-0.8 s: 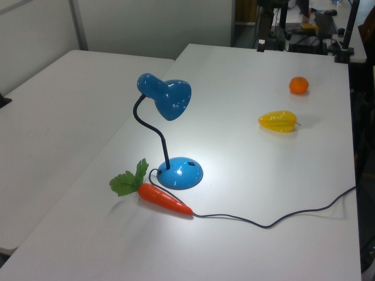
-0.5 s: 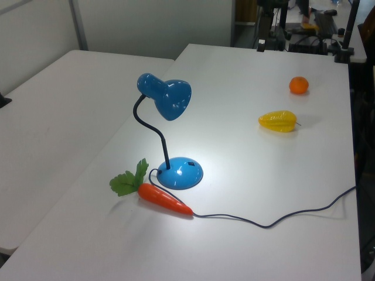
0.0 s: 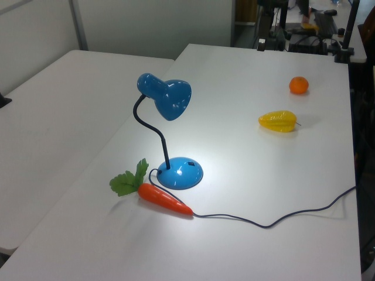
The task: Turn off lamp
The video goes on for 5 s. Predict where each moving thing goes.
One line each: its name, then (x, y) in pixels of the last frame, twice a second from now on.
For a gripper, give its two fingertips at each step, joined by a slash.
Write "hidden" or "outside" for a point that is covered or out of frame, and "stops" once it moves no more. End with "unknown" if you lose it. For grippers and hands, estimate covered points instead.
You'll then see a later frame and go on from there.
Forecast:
gripper: (264, 42)/(260, 51) (261, 48)/(259, 52) (259, 53)/(258, 54) (251, 71)/(251, 71) (240, 86)/(240, 86) (222, 108)/(222, 108) (208, 130)/(208, 130) (200, 142)/(200, 142) (197, 155)/(197, 155) (194, 159)/(194, 159) (195, 162)/(195, 163)

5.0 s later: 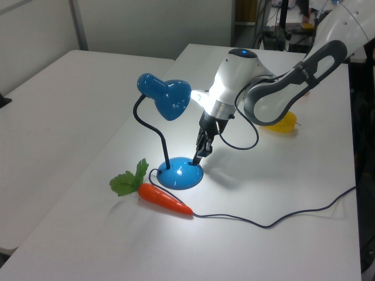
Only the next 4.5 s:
gripper: (196, 162)/(196, 163) (192, 162)/(192, 162) (192, 162)/(192, 162) (193, 163)/(193, 163) (196, 164)/(196, 164) (209, 159)/(209, 159) (235, 134)/(236, 141) (261, 86)/(261, 98) (272, 55)/(267, 66) (269, 40)/(263, 49)

